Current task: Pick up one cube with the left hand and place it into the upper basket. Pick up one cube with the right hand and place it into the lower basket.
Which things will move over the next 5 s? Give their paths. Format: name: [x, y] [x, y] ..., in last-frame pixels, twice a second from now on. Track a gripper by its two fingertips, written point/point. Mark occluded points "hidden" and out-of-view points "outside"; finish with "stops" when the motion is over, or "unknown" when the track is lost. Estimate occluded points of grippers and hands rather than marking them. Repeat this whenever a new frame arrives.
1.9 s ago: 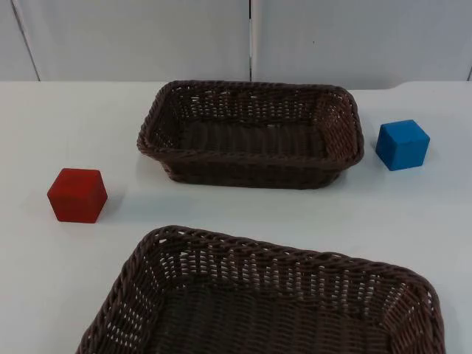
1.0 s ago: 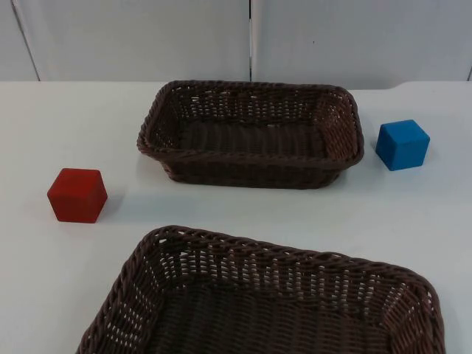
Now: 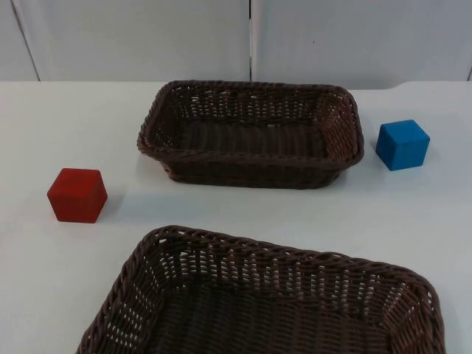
red cube: [77, 195] [77, 195] [77, 195] [77, 195] [77, 195] [77, 195] [77, 195] [77, 195] [75, 174] [71, 140] [67, 105]
robot's left gripper: outside outside outside/[30, 62] [26, 110]/[98, 106] [49, 123]/[115, 124] [49, 139]/[112, 142] [33, 169]/[95, 172] [47, 192]/[104, 198] [52, 198]/[106, 204] [67, 200]/[97, 203] [60, 118]/[93, 117]

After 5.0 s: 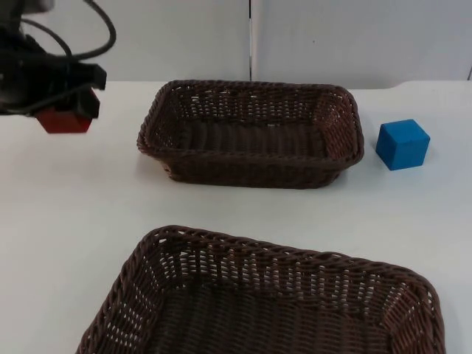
red cube: [67, 105] [66, 100] [94, 96] [162, 76] [212, 74] [226, 96] [228, 111] [230, 127] stops
robot's left gripper: [60, 118]/[93, 117] [58, 107]/[92, 105] [81, 104]/[114, 104] [164, 55]/[196, 58] [209, 73]/[237, 76] [225, 100]/[250, 103] [223, 129]/[248, 133] [223, 134]/[248, 138] [216, 90]/[264, 96] [220, 6]/[274, 8] outside

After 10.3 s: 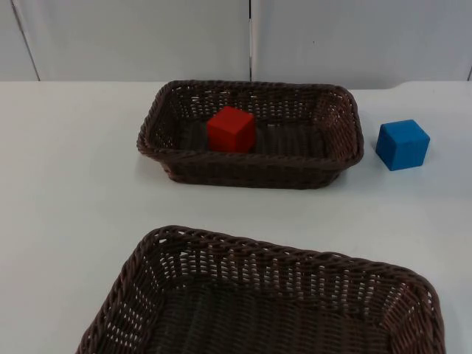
blue cube: [403, 145] [403, 145] [403, 145] [403, 145] [403, 145] [403, 145] [409, 133] [418, 118] [426, 103] [452, 61] [447, 35]
robot's right gripper: outside outside outside [444, 114]/outside [406, 133]/[462, 122] [392, 136]/[446, 125] [382, 148]/[433, 138] [393, 147]/[422, 142] [408, 118]/[438, 113] [448, 55]/outside [460, 24]/outside

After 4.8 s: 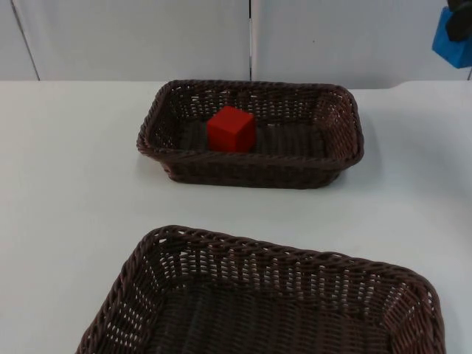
blue cube: [465, 38] [420, 31] [328, 88] [269, 151] [257, 220] [264, 253] [266, 289] [268, 324] [275, 332] [288, 334] [288, 334]
robot's right gripper: [462, 32]/outside [401, 29]/[436, 24] [299, 68]/[334, 56] [249, 141]/[283, 120] [245, 222]/[277, 192] [255, 264]/[287, 234] [251, 275]/[283, 245] [256, 329]/[285, 298] [256, 336]/[286, 303] [248, 329]/[286, 289] [241, 135]/[286, 98]

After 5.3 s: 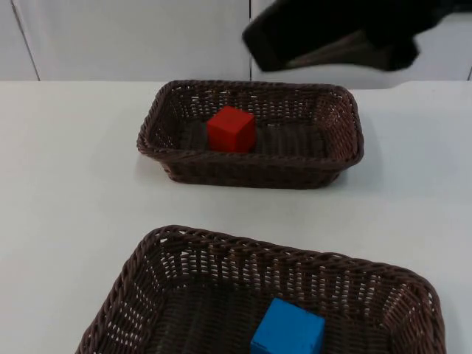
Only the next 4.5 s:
robot's right gripper: [269, 51]/[315, 15] [369, 23]/outside outside outside outside outside outside outside outside outside

